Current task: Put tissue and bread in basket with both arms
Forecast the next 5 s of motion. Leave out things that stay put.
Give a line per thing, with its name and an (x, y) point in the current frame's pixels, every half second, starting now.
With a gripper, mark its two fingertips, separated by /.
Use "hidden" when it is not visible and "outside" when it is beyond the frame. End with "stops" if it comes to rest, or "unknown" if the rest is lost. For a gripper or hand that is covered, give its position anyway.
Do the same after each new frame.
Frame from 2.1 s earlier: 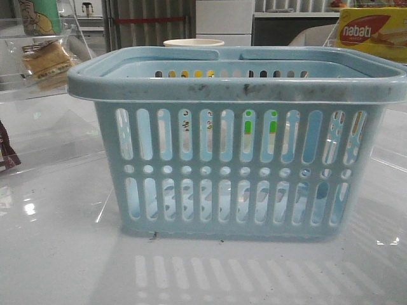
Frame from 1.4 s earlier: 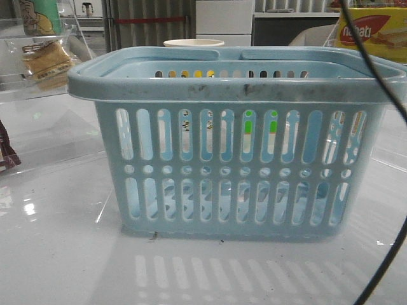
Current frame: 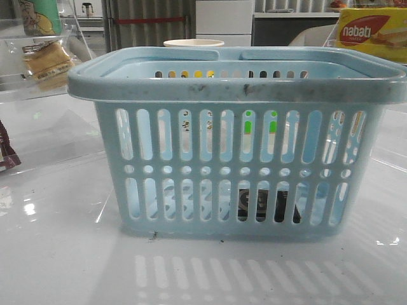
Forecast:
bread in clear wrapper: (49, 64) (49, 64) (49, 64) (49, 64) (49, 64) (53, 62) (54, 62) (56, 60) (55, 41) (51, 11) (150, 13)
left gripper: outside outside outside (30, 48)/(0, 52) (46, 62)/(4, 66) (59, 69)/(16, 77) (57, 74)/(28, 79) (49, 74)/(35, 76) (39, 46)/(26, 49) outside outside

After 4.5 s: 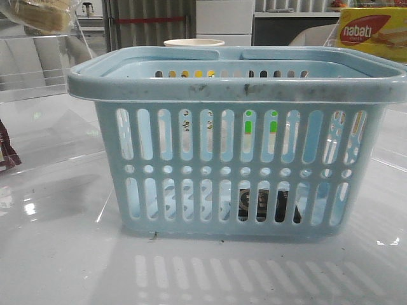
bread in clear wrapper: (43, 11) (142, 13) (204, 37) (202, 97) (200, 158) (200, 183) stops

